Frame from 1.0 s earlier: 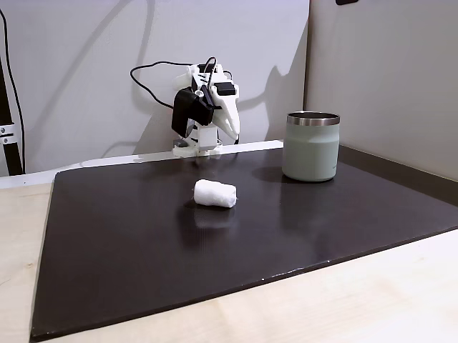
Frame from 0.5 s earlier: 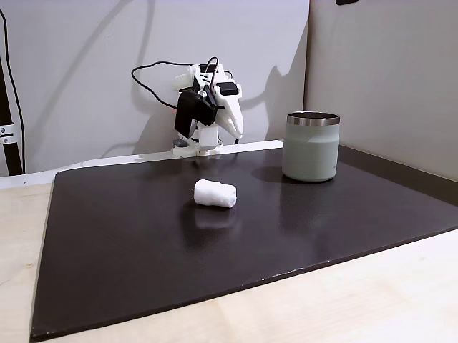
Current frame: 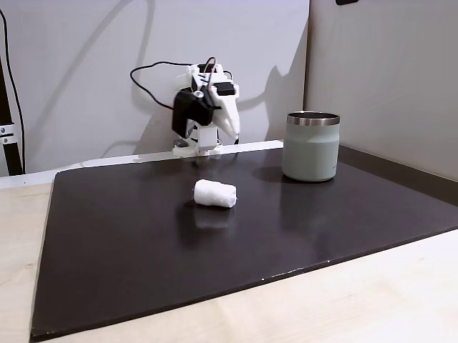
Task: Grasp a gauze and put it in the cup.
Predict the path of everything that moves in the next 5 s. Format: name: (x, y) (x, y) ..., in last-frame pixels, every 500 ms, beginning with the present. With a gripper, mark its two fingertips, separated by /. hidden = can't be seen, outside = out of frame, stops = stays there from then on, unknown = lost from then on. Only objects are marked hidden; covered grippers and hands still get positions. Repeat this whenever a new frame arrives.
white gauze roll: (215, 194) (215, 194) (215, 194) (216, 194) (217, 194) (218, 194) (219, 183) (225, 153) (263, 88) (308, 75) (315, 88)
white robot gripper: (238, 136)/(235, 139) (239, 123)/(236, 127) (230, 124)/(233, 131) (222, 143)/(227, 149) (217, 169)/(221, 170) (212, 195)/(216, 190) (210, 194)/(214, 188) (217, 164)/(220, 159) (256, 97)/(256, 96) (309, 84)/(301, 84) (321, 95)/(307, 96)

